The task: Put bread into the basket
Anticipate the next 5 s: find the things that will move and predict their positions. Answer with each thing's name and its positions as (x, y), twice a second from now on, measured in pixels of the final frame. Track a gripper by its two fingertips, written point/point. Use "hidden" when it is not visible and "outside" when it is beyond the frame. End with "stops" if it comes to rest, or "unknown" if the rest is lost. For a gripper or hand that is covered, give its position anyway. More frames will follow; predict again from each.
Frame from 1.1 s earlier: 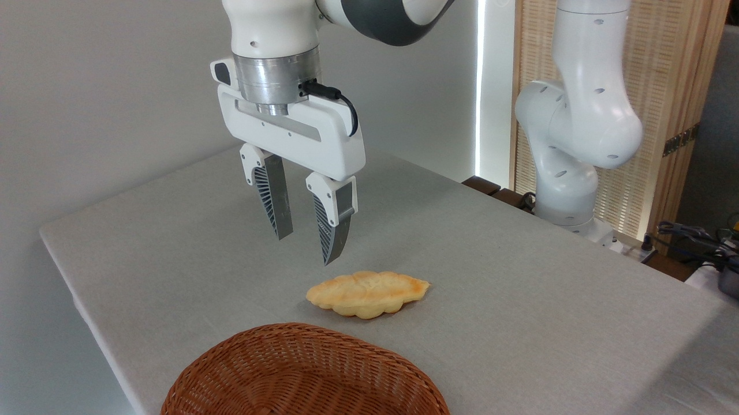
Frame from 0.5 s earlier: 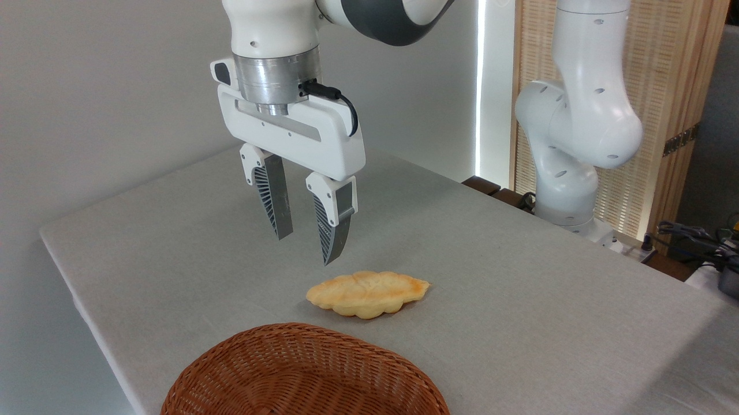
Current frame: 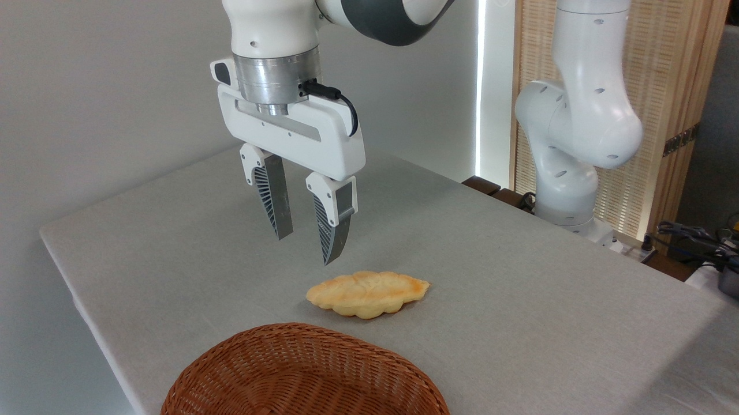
golden braided bread: (367, 294) (367, 294) (367, 294) (367, 294) (367, 294) (367, 294) (367, 294) (367, 294) (367, 294) (364, 292) (340, 286)
robot gripper: (285, 236)/(331, 262) (285, 236)/(331, 262) (285, 236)/(331, 261) (284, 234)/(329, 260) (311, 243)/(352, 267) (328, 258)/(353, 290) (340, 268)/(358, 300) (351, 276)/(365, 308) (360, 284)/(369, 312) (358, 285)/(365, 306) (334, 275)/(343, 297)

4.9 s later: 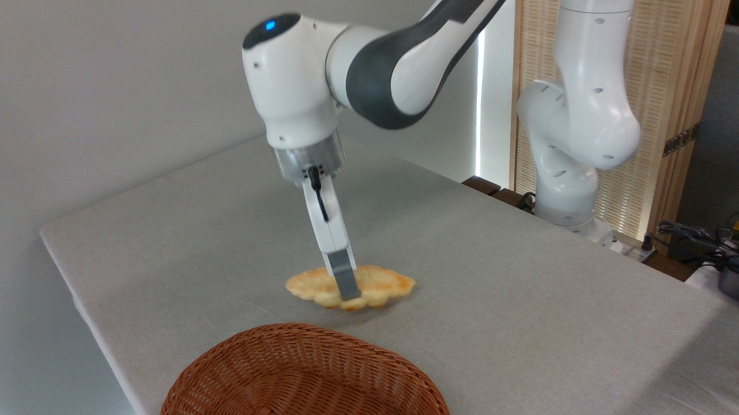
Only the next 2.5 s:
golden braided bread: (350, 286) (300, 285) (262, 320) (259, 357) (263, 388) (263, 388)
robot gripper: (345, 277)/(351, 299) (291, 266)/(309, 293) (257, 298)/(278, 330) (245, 311)/(274, 349) (245, 285)/(282, 324) (264, 227)/(307, 259)

